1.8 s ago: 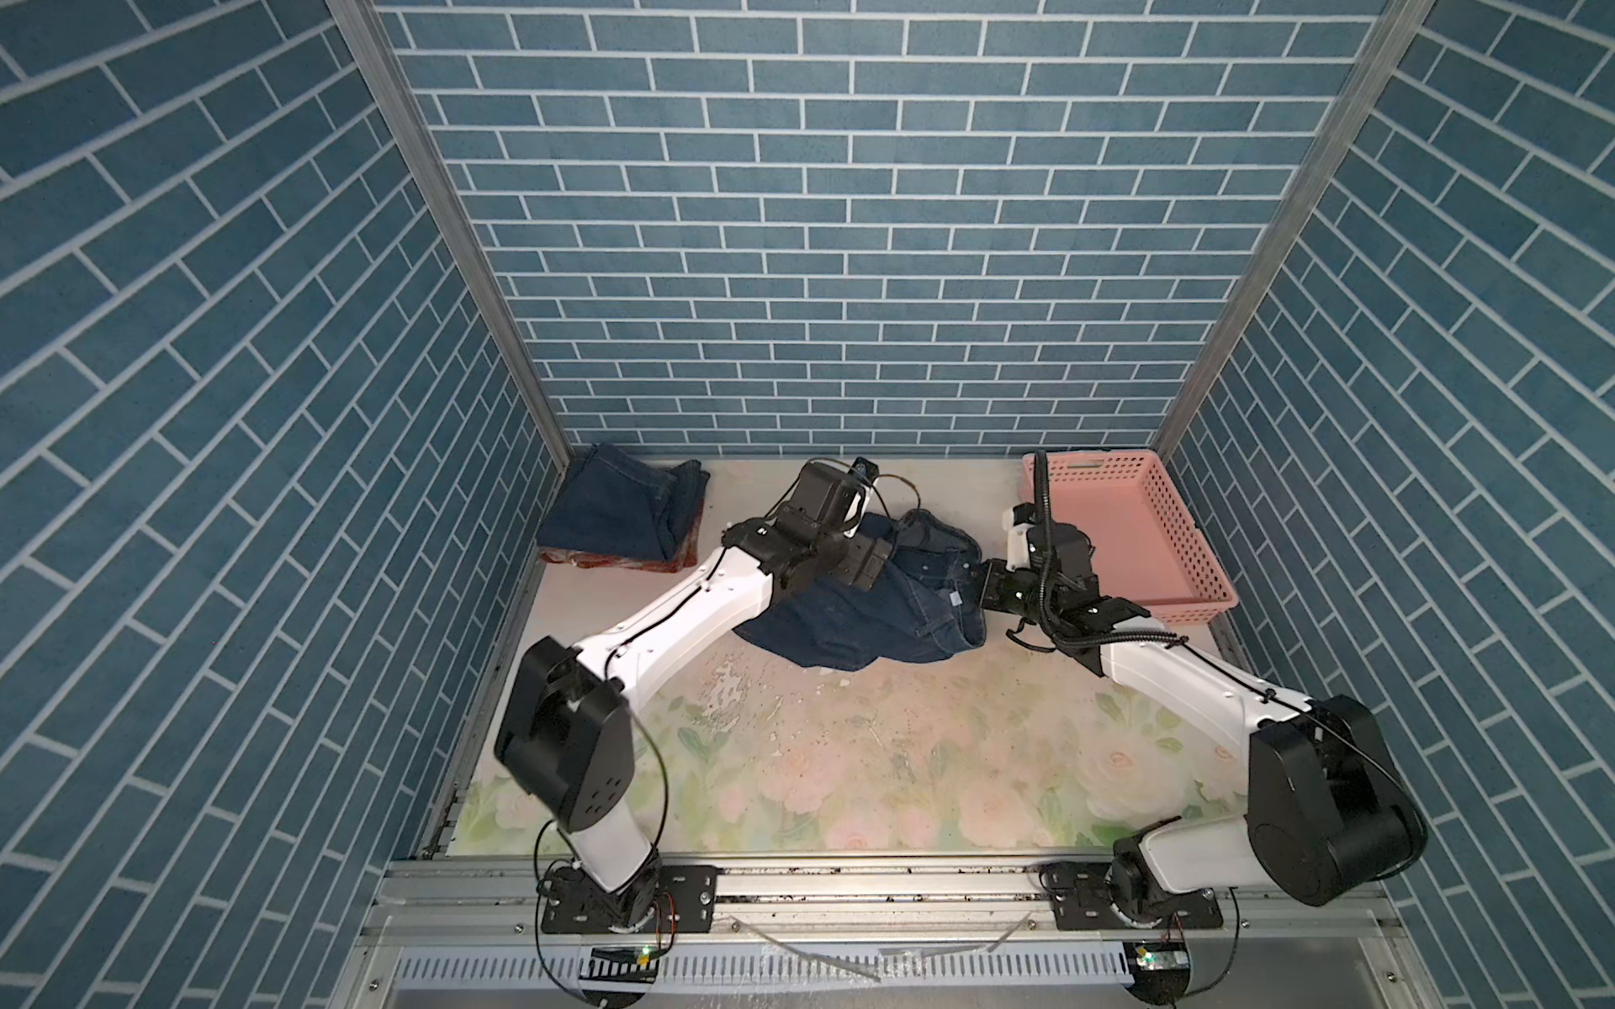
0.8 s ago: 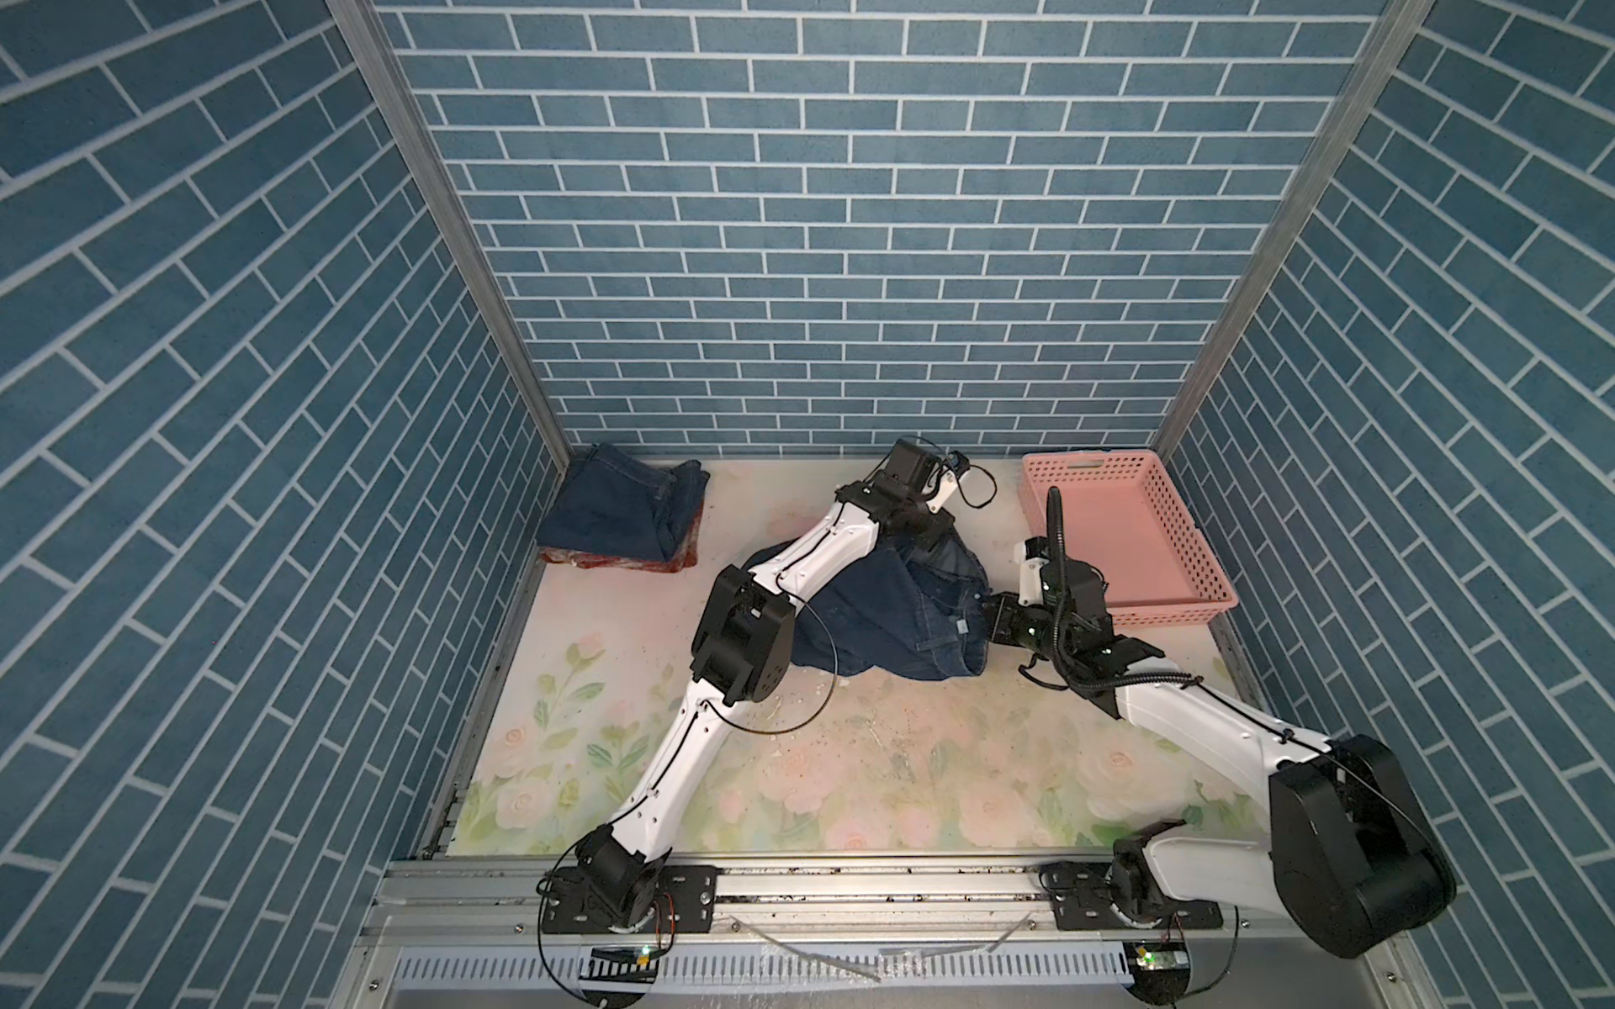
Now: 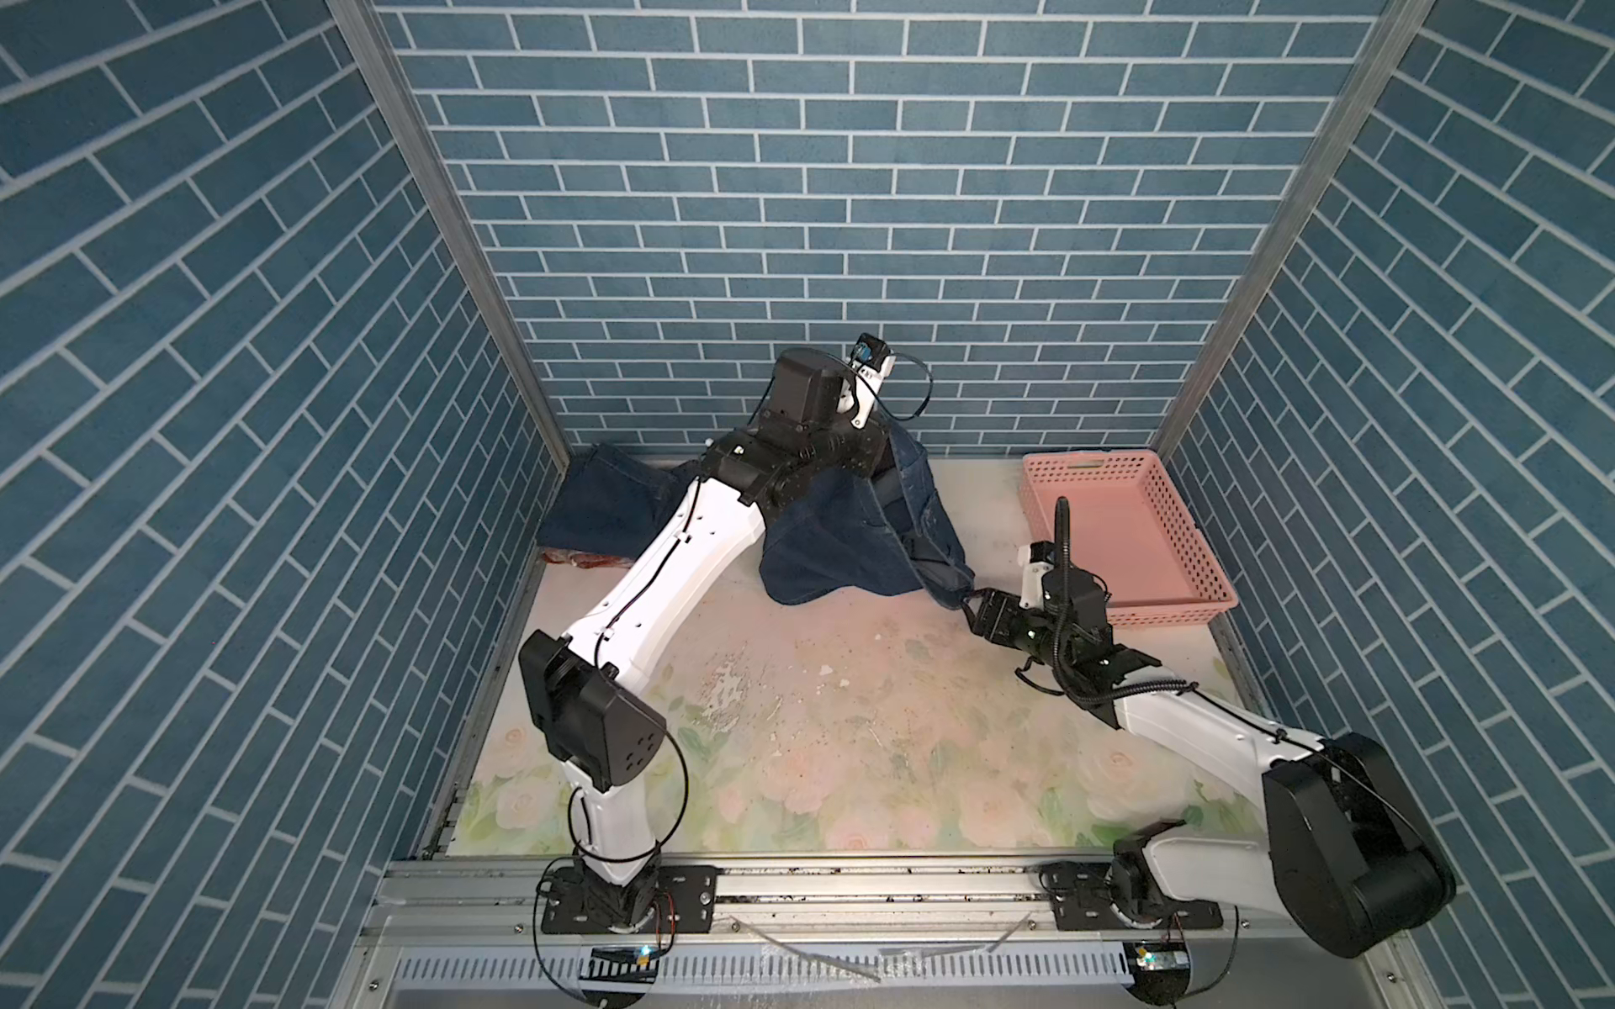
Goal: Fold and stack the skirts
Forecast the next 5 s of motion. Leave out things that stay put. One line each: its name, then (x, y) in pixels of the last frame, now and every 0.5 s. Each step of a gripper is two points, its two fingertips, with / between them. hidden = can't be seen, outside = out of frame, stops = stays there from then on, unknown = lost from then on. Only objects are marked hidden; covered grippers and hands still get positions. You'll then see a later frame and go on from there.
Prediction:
dark blue denim skirt: (858, 525) (855, 545) (855, 542) (856, 542) (858, 542) (860, 539) (879, 511) (878, 483) (888, 521) (868, 613) (868, 613)
robot's left gripper: (878, 418)/(879, 419) (864, 456)/(866, 457) (866, 440)/(868, 441) (867, 441)/(869, 442) (868, 441)/(869, 442) (862, 439)/(863, 440) (804, 373)/(806, 373) (771, 324)/(773, 324) (757, 532)/(759, 531) (691, 646)/(744, 631) (720, 669)/(770, 662)
robot's right gripper: (962, 596)/(994, 606) (933, 599)/(961, 608) (928, 630)/(958, 642) (922, 629)/(946, 648) (908, 605)/(918, 628) (918, 602)/(919, 604) (990, 487)/(992, 488) (961, 383)/(962, 384) (967, 573)/(968, 573) (962, 675)/(998, 678) (956, 673)/(979, 679)

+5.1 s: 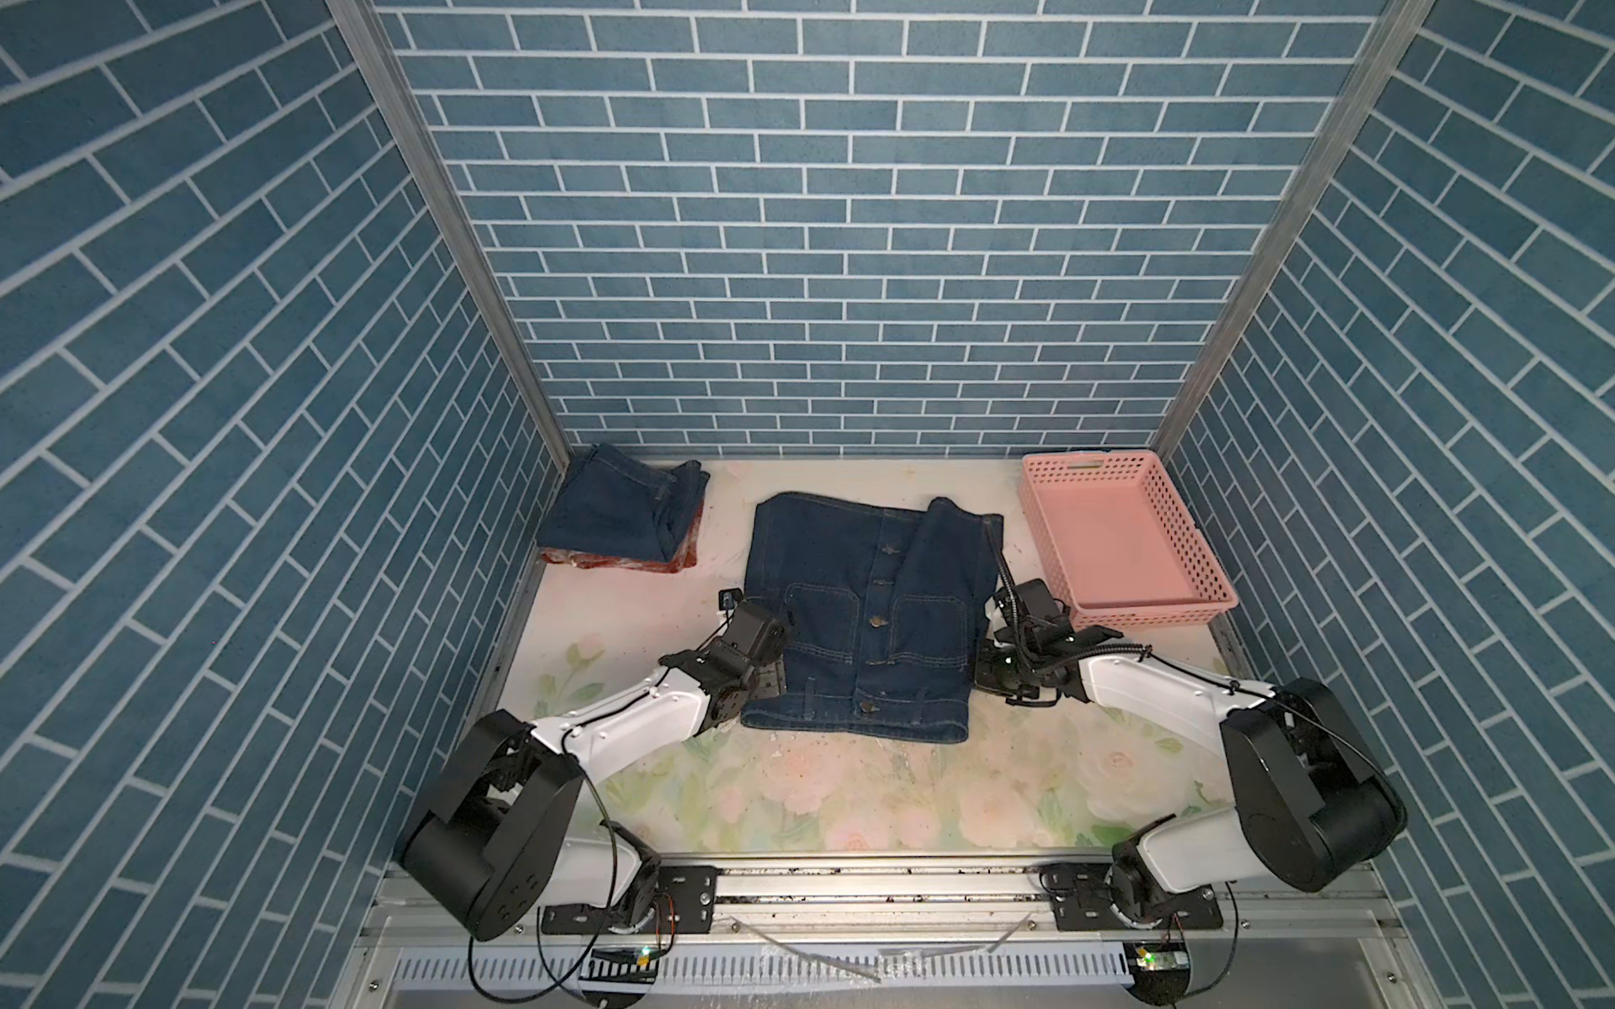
dark blue denim skirt: (868, 613) (886, 623) (886, 625) (867, 627) (838, 628) (838, 628) (839, 628) stops
robot's left gripper: (728, 671)/(773, 664) (733, 637)/(775, 630) (753, 632)/(791, 628) (748, 631)/(749, 630) (727, 633)/(729, 632) (735, 633)/(737, 633) (738, 634)/(740, 634) (738, 634)/(739, 634) (726, 625)/(772, 607) (750, 586)/(804, 551) (747, 595)/(804, 558)
robot's right gripper: (969, 674)/(970, 674) (994, 676)/(1015, 681) (1001, 643)/(1032, 653) (1005, 638)/(1036, 648) (966, 568)/(993, 575) (946, 526)/(965, 529) (952, 524)/(953, 525) (989, 527)/(991, 527) (988, 516)/(1026, 526) (980, 566)/(1014, 577) (964, 599)/(995, 610)

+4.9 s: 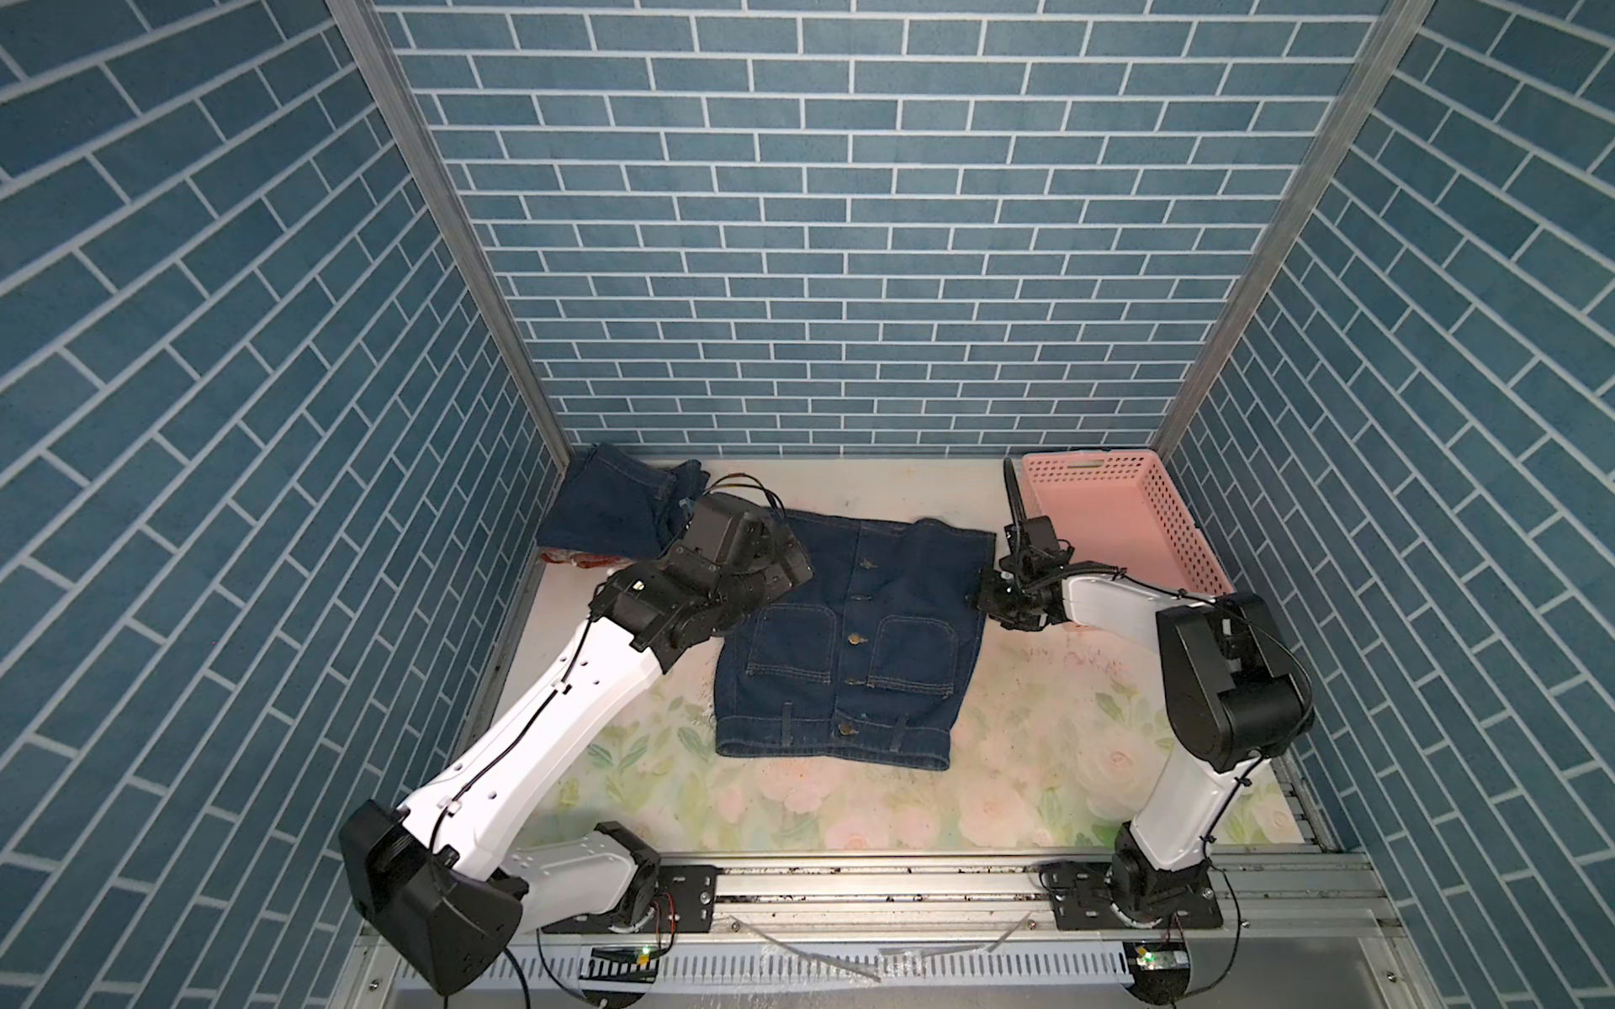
robot's left gripper: (749, 591)/(806, 554) (747, 591)/(807, 554) (749, 590)/(810, 554) (722, 655)/(782, 631) (735, 670)/(794, 664) (718, 661)/(779, 656) (711, 659)/(770, 653) (718, 653)/(772, 648) (718, 655)/(773, 650) (718, 653)/(766, 647) (753, 647)/(753, 647)
robot's right gripper: (965, 599)/(996, 611) (967, 596)/(986, 604) (979, 597)/(981, 598) (993, 586)/(995, 587) (995, 588)/(997, 588) (982, 600)/(1016, 611) (963, 638)/(992, 649) (971, 647)/(985, 653) (974, 656)/(998, 665) (981, 645)/(982, 645) (930, 583)/(932, 583)

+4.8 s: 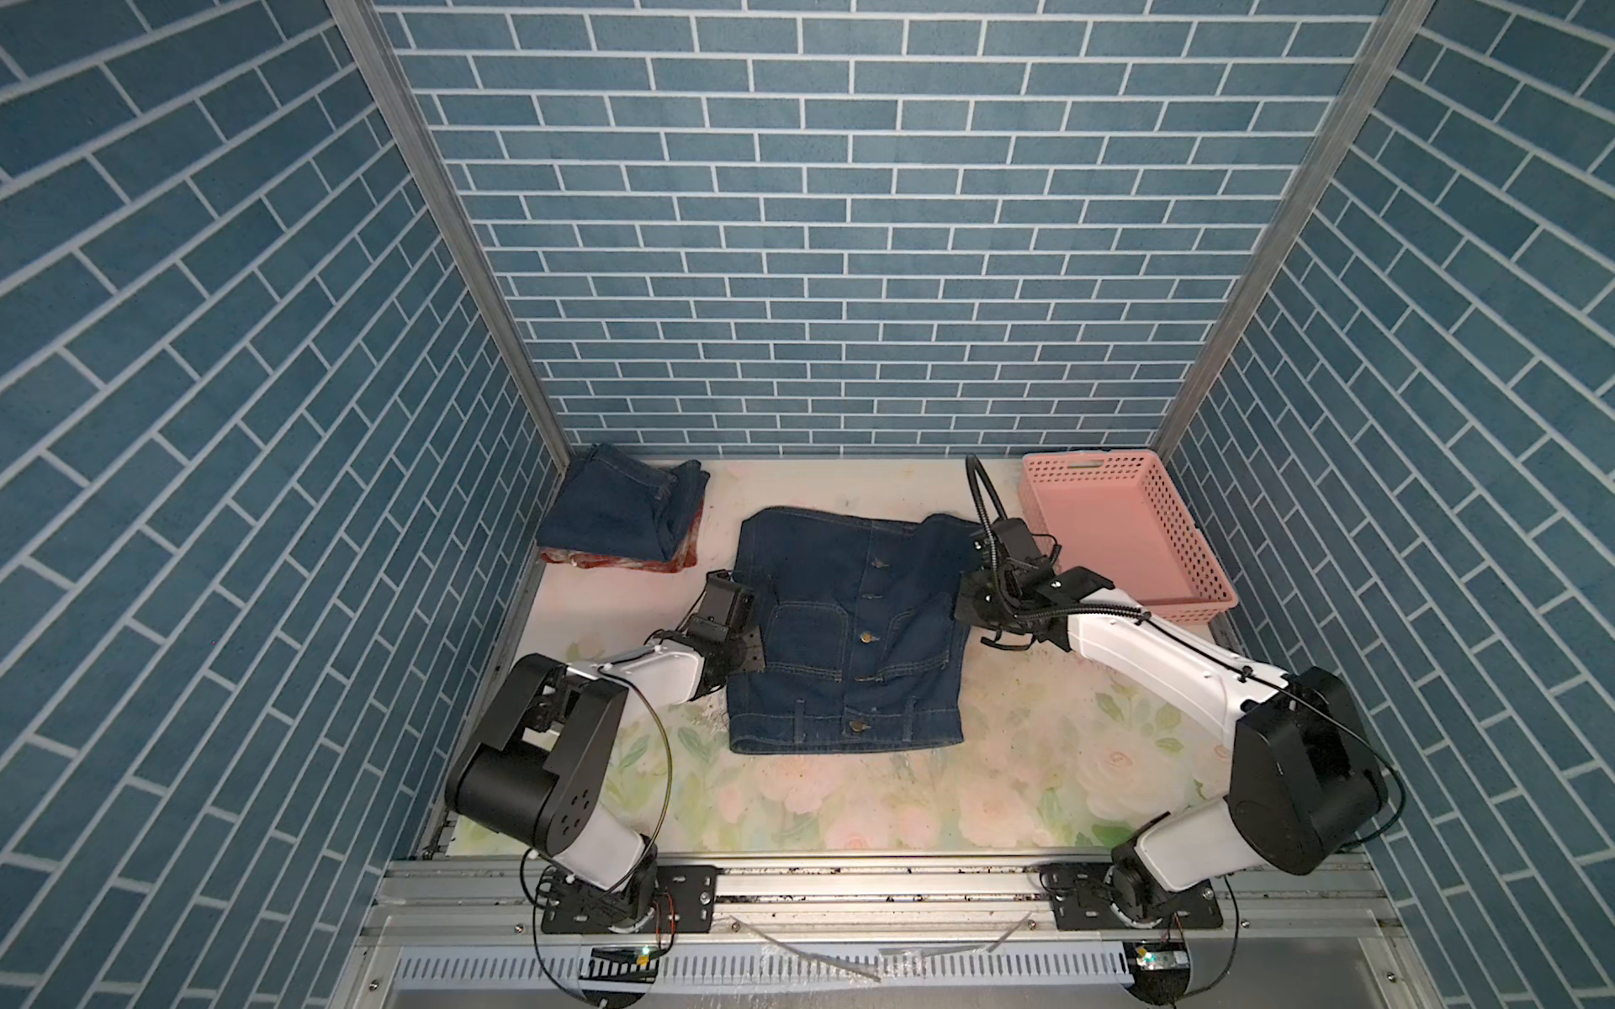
dark blue denim skirt: (853, 628) (818, 626) (814, 627) (860, 622) (904, 618) stops
robot's left gripper: (737, 650)/(753, 647) (756, 647)/(757, 647) (755, 654)/(757, 653) (790, 654)/(792, 653) (890, 671)/(905, 666) (776, 679)/(822, 670) (756, 625)/(819, 635) (759, 636)/(819, 659) (686, 638)/(751, 630) (702, 646)/(763, 634) (759, 599)/(813, 594)
robot's right gripper: (963, 602)/(964, 603) (836, 556)/(838, 556) (779, 560)/(818, 562) (926, 556)/(964, 568) (1000, 538)/(1041, 556) (950, 561)/(984, 578) (933, 533)/(960, 555) (939, 523)/(941, 524) (820, 506)/(839, 508) (891, 533)/(932, 540) (973, 628)/(1017, 642)

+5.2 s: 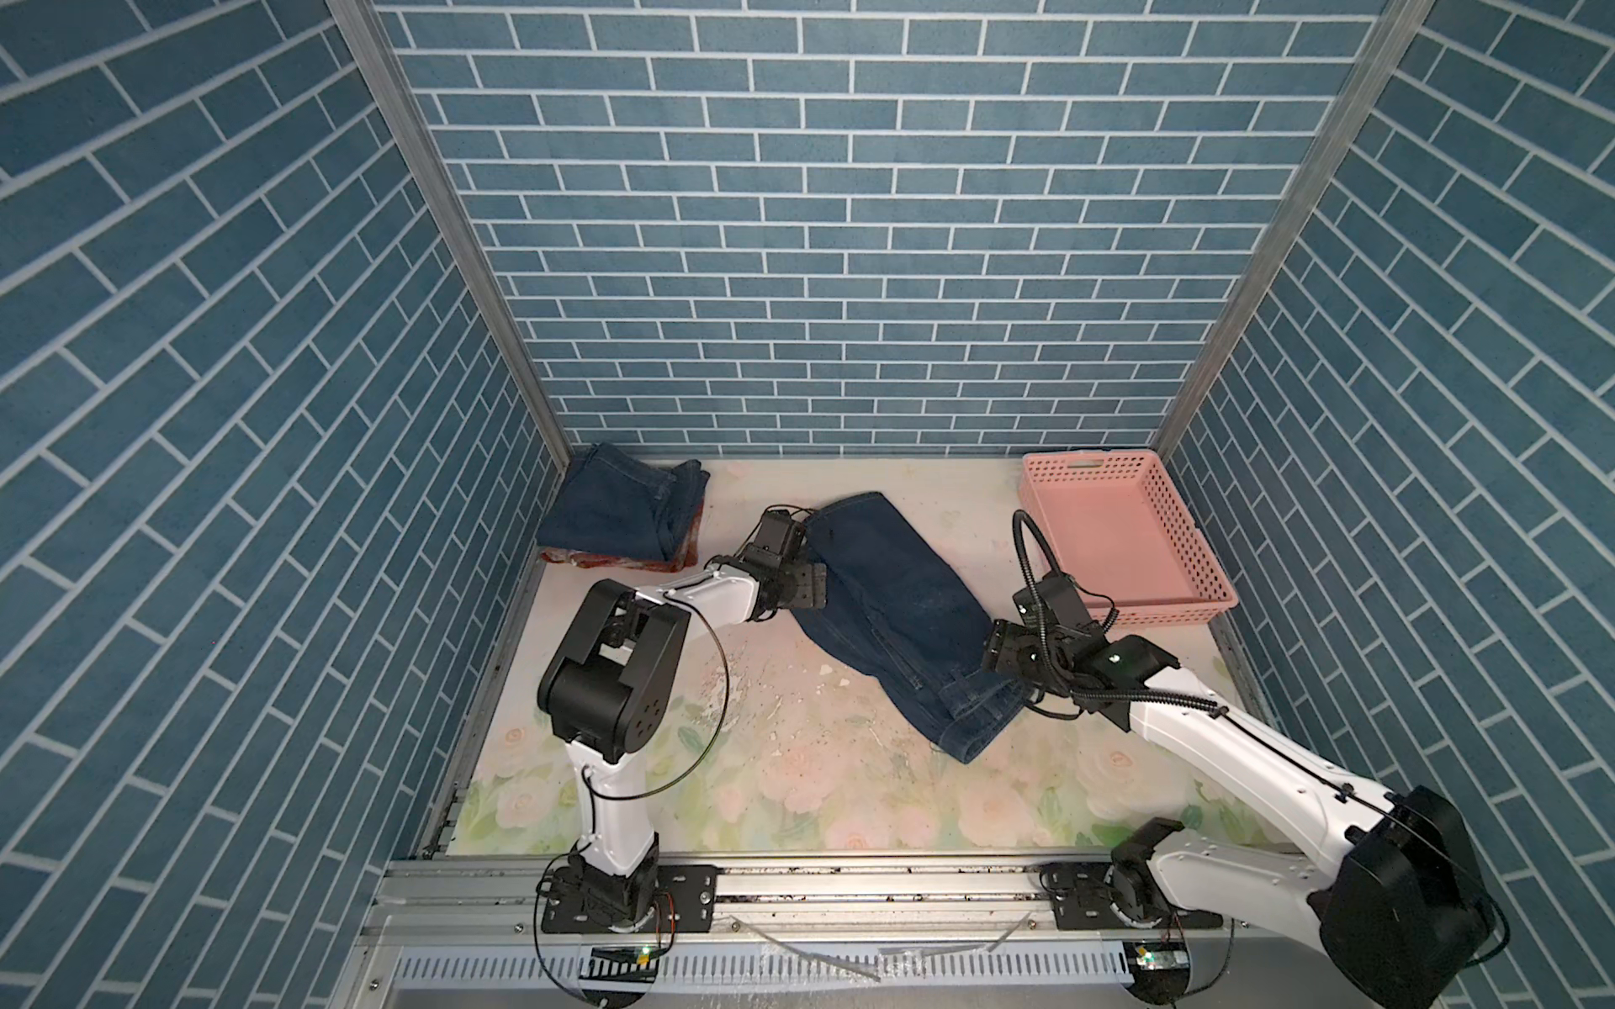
dark blue denim skirt: (903, 621) (903, 621) (891, 621) (874, 614) (856, 607) (853, 605) stops
robot's left gripper: (772, 588)/(820, 586) (799, 586)/(800, 586) (783, 591)/(785, 591) (763, 626)/(764, 626) (771, 658)/(773, 658) (720, 667)/(764, 657) (740, 671)/(768, 662) (772, 609)/(774, 609) (721, 652)/(763, 642) (697, 662)/(739, 643) (699, 636)/(734, 621)
robot's right gripper: (984, 644)/(1029, 660) (982, 672)/(1024, 694) (969, 657)/(1005, 685) (967, 634)/(996, 662) (942, 532)/(967, 553) (968, 533)/(1003, 548) (971, 569)/(1006, 584) (971, 576)/(1006, 591) (969, 583)/(1006, 597) (956, 590)/(988, 600) (946, 603)/(967, 610)

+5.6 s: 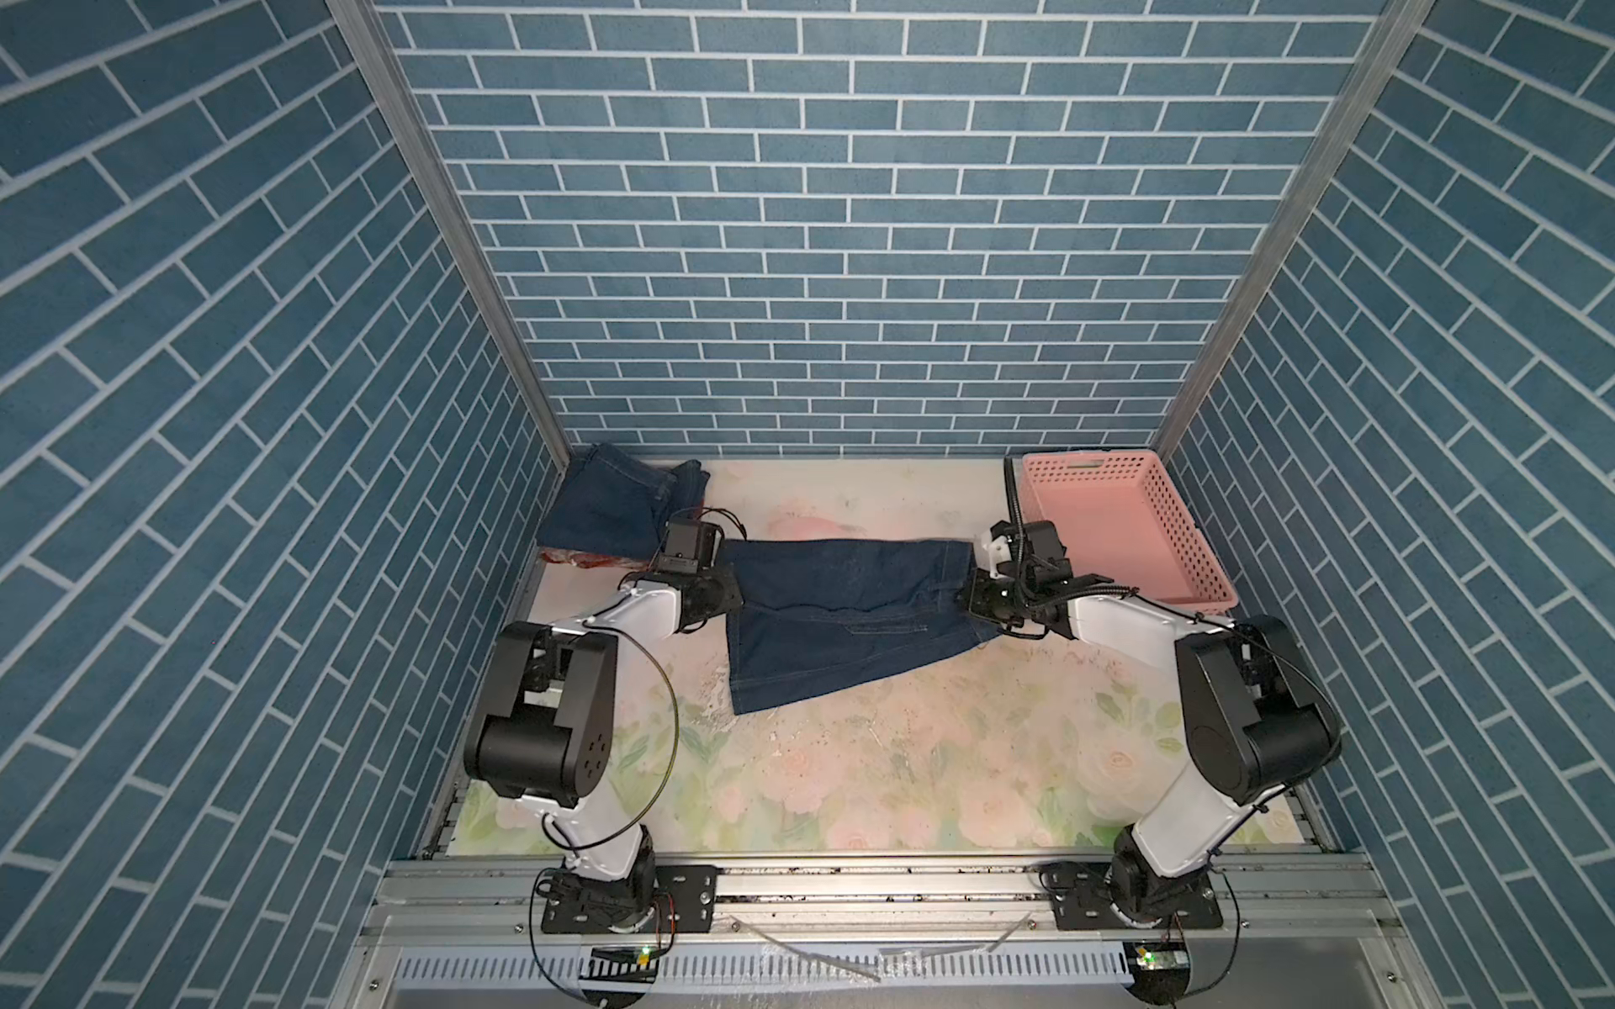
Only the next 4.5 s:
robot's left gripper: (725, 593)/(726, 593) (723, 560)/(725, 559) (749, 639)/(751, 638) (757, 674)/(758, 674) (749, 636)/(750, 636) (750, 685)/(752, 684) (715, 671)/(765, 661) (766, 597)/(819, 594) (798, 584)/(846, 576) (787, 585)/(829, 570)
robot's right gripper: (955, 598)/(956, 599) (973, 532)/(974, 532) (994, 556)/(996, 556) (995, 597)/(996, 598) (1004, 568)/(1006, 569) (1005, 633)/(1006, 633) (1002, 606)/(1032, 615) (956, 561)/(982, 569) (890, 557)/(913, 565) (880, 541)/(902, 552)

